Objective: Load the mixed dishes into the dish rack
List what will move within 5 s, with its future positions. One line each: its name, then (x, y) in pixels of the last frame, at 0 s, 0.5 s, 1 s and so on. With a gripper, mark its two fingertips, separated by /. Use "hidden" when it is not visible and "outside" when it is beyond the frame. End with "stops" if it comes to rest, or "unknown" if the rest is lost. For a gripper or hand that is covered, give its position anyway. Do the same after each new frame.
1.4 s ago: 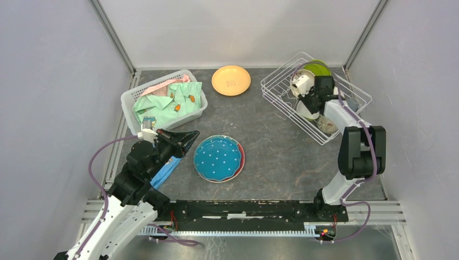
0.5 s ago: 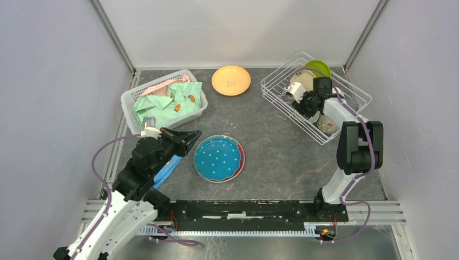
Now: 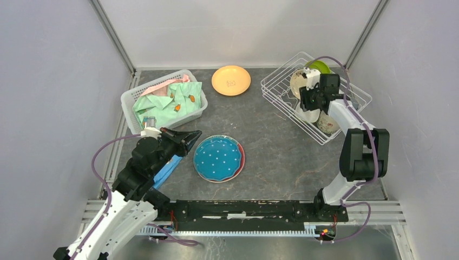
lime green bowl: (308, 112) (307, 112) (307, 112) (307, 111) (308, 109) (308, 107) (300, 100) (292, 93) (292, 92) (297, 94) (303, 99)
right gripper: (301, 106)/(305, 111) (299, 104)/(304, 110) (297, 103)/(302, 109) (296, 103)/(301, 108) (296, 103)/(301, 107) (300, 100)/(303, 104) (295, 94)/(298, 98) (290, 87)/(293, 91) (297, 86)/(299, 90) (304, 86)/(307, 89) (307, 88)/(313, 95)

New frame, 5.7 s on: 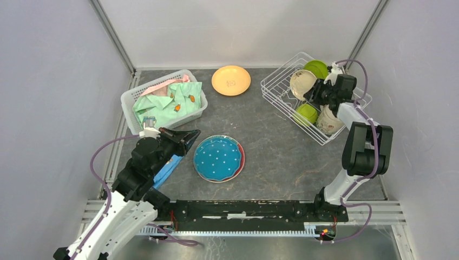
right gripper: (304, 96)/(313, 103) (307, 103)/(313, 109) (292, 111)/(298, 118) (277, 118)/(283, 127) (259, 129)/(267, 140) (244, 133)/(250, 147) (230, 137)/(235, 153) (229, 137)/(235, 153) (227, 137)/(234, 152) (232, 144)/(234, 150) (242, 144)/(243, 147)

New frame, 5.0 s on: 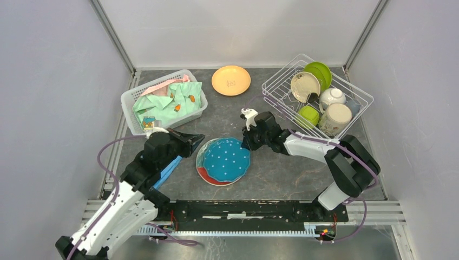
blue polka-dot plate: (227, 159) (230, 162) (234, 164) (237, 163) (242, 152) (246, 139) (258, 106) (288, 73) (312, 70) (313, 74) (305, 75)
red and teal floral plate: (222, 162) (226, 164) (230, 166) stops
left gripper: (205, 135)/(204, 137) (210, 139)/(209, 142) (215, 144)/(215, 146) (219, 145)/(218, 147) (217, 136)/(216, 139) (210, 127)/(209, 129) (206, 130)/(205, 132) stops
right gripper: (242, 144)/(244, 147) (245, 145)/(246, 149) (247, 147)/(248, 150) (249, 145)/(251, 148) (256, 135)/(257, 138) (262, 124)/(263, 127) (277, 94)/(279, 98) (308, 68)/(310, 71) (329, 66)/(331, 70) (325, 71)/(327, 74) (312, 76)/(314, 79)

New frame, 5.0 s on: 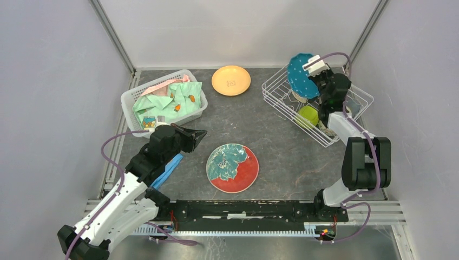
blue polka-dot plate: (304, 75) (304, 75) (305, 75) (306, 75) (303, 79) (303, 80) (304, 81) (306, 78) (308, 74) (306, 77) (303, 85)
right gripper: (311, 77)/(313, 80) (307, 79)/(309, 82) (305, 80)/(308, 83) (304, 81)/(306, 84) (299, 87)/(302, 90) (298, 90)/(300, 92) (301, 91)/(303, 94) (304, 85)/(306, 88) (305, 82)/(307, 85) (306, 87)/(308, 90) (306, 91)/(308, 93)

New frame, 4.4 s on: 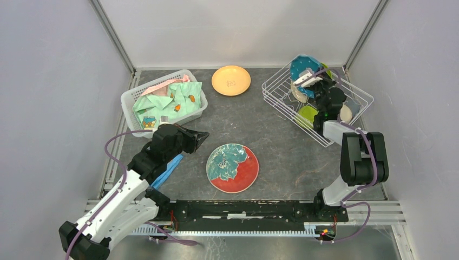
blue polka-dot plate: (306, 76) (303, 84) stops
red and teal floral plate: (232, 168) (232, 168) (232, 168) (232, 168) (232, 168) (232, 168) (231, 169) (231, 167) (235, 157) (240, 146) (251, 125)
left gripper: (209, 132)/(209, 134) (209, 132)/(208, 134) (209, 132)/(208, 134) (210, 135)/(209, 137) (215, 149)/(214, 151) (216, 153)/(215, 155) (218, 157)/(217, 159) (218, 159)/(217, 161) (214, 147)/(214, 149) (211, 135)/(210, 137) (209, 129)/(208, 131)
right gripper: (306, 86)/(308, 89) (306, 90)/(308, 93) (307, 86)/(311, 93) (301, 91)/(304, 103) (271, 131)/(277, 142) (263, 142)/(268, 150) (256, 153)/(259, 158) (250, 161)/(251, 164) (253, 149)/(255, 151) (257, 137)/(258, 139) (267, 116)/(269, 119)

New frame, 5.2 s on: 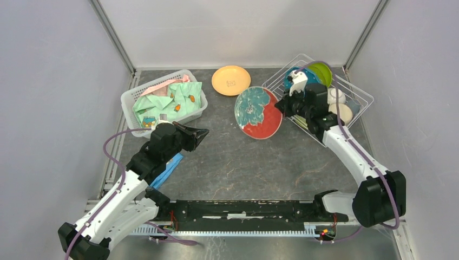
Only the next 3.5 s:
red and teal floral plate: (259, 113) (282, 86) (297, 70) (296, 78) (295, 85) (294, 88) stops
right gripper: (275, 104)/(276, 107) (298, 79)/(300, 82) (313, 64)/(315, 68) (311, 71)/(313, 75) (309, 78)/(311, 82) (307, 80)/(311, 87) (310, 72)/(313, 84) (287, 80)/(293, 93)

